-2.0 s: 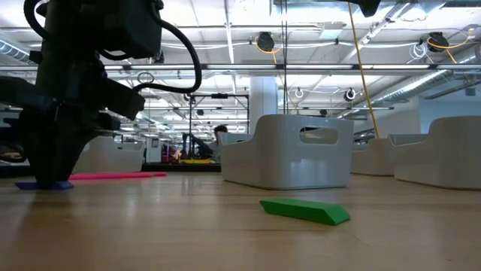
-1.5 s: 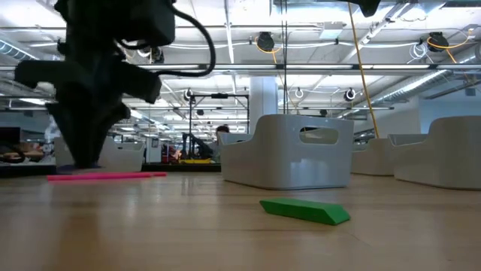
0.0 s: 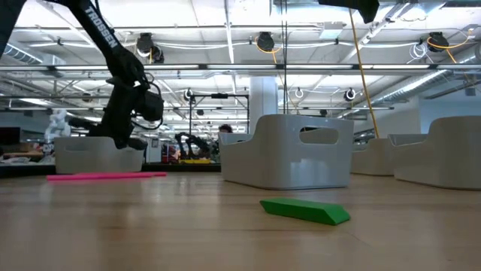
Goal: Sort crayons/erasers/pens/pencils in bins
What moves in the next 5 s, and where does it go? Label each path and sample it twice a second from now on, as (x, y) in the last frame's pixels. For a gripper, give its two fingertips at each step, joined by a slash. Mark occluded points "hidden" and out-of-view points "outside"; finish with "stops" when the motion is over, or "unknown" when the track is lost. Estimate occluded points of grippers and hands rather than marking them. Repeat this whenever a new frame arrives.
robot's left gripper: (96, 165)/(101, 167) (95, 153)/(113, 156) (129, 122)/(144, 122) (170, 96)/(179, 88) (175, 23)/outside outside outside outside outside outside (185, 18)/outside
robot's right gripper: outside/(319, 0) outside/(319, 0) outside/(308, 1) outside outside outside outside outside outside outside (390, 32)/(395, 41)

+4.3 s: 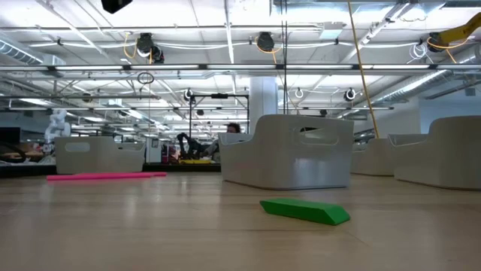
pink eraser: hidden hidden hidden hidden hidden hidden (242, 6) (241, 3) (194, 43) (146, 83) hidden
robot's left gripper: outside outside (208, 17)/outside outside outside (233, 22)/(245, 15) (241, 9)/(253, 5) (242, 6)/(246, 5) (239, 1)/(240, 1) (143, 63)/(144, 63) (110, 130)/(111, 130)
robot's right gripper: outside outside outside outside outside outside (245, 1)/(247, 6) outside/(246, 3) outside outside outside

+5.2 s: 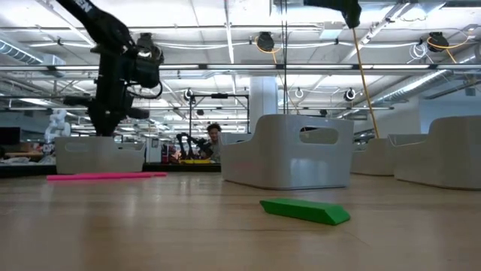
green eraser: (305, 211) (305, 211) (305, 211) (305, 211) (305, 211) (305, 211) (303, 211) (307, 208) (293, 132) (247, 20) (237, 12)
robot's left gripper: (102, 142)/(104, 142) (91, 160)/(100, 162) (103, 127)/(119, 128) (154, 74)/(164, 63) (162, 21)/outside (159, 20)/outside (161, 23)/(166, 1) (161, 23)/(165, 3) (167, 18)/outside (204, 10)/outside (233, 23)/outside
robot's right gripper: outside outside/(303, 8) outside/(306, 8) outside outside/(329, 13) (306, 158)/(309, 152) (326, 236)/(324, 218) (342, 248)/(339, 241) (300, 101)/(297, 105) (248, 11)/(249, 14) (242, 8)/(243, 11)

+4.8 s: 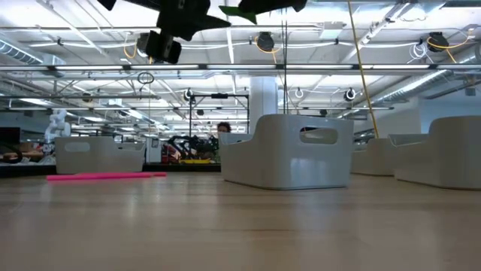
green eraser: (238, 14) (236, 11) (204, 33) (154, 73) hidden hidden hidden hidden hidden hidden hidden
robot's left gripper: (231, 21)/outside (237, 18)/(242, 2) (237, 16)/(238, 14) (166, 71)/(168, 70) (125, 117)/(125, 118) (86, 150)/(86, 151) (112, 155)/(113, 156) (116, 150)/(119, 152) (111, 141)/(121, 145) (143, 124)/(149, 124) (141, 161)/(145, 162)
robot's right gripper: (242, 10)/(243, 13) (240, 7)/(241, 10) outside outside outside outside/(312, 10) (303, 2)/(308, 15) outside/(310, 17) (307, 0)/(312, 18) outside/(314, 17) outside/(315, 15)

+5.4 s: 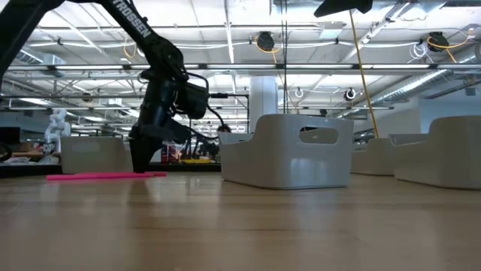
pink pen: (120, 175) (122, 175) (141, 166) (181, 126) (230, 68) (279, 11) (280, 10) (286, 23) (350, 97) (356, 135) hidden
robot's left gripper: (135, 173)/(138, 174) (141, 177)/(142, 178) (149, 173)/(149, 173) (191, 120)/(192, 120) (255, 14)/(256, 12) outside outside (262, 4)/outside (211, 16)/(218, 6) (210, 23)/(217, 13) (209, 24)/(216, 15)
robot's right gripper: outside/(316, 16) outside/(314, 18) outside/(310, 14) (280, 12)/(290, 31) (268, 20)/(276, 37) outside/(275, 11) outside/(273, 3) (276, 19)/(277, 20) (340, 99)/(341, 99) (364, 139)/(364, 139) (375, 160)/(377, 159)

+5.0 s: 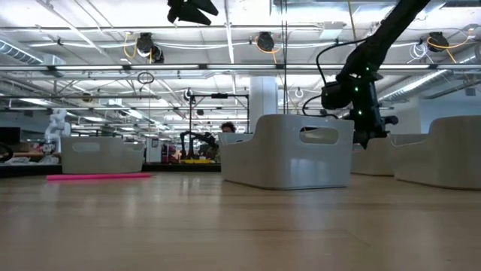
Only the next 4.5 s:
robot's left gripper: (209, 24)/(216, 15) (211, 20)/(218, 11) (217, 9)/outside (221, 4)/outside stops
robot's right gripper: (375, 160)/(377, 159) (360, 135)/(367, 132) (293, 132)/(300, 134) (283, 169)/(289, 169) (296, 179)/(297, 179) (321, 183)/(321, 183) (339, 181)/(340, 181) (333, 182)/(334, 182) (330, 143)/(331, 143) (381, 109)/(382, 109)

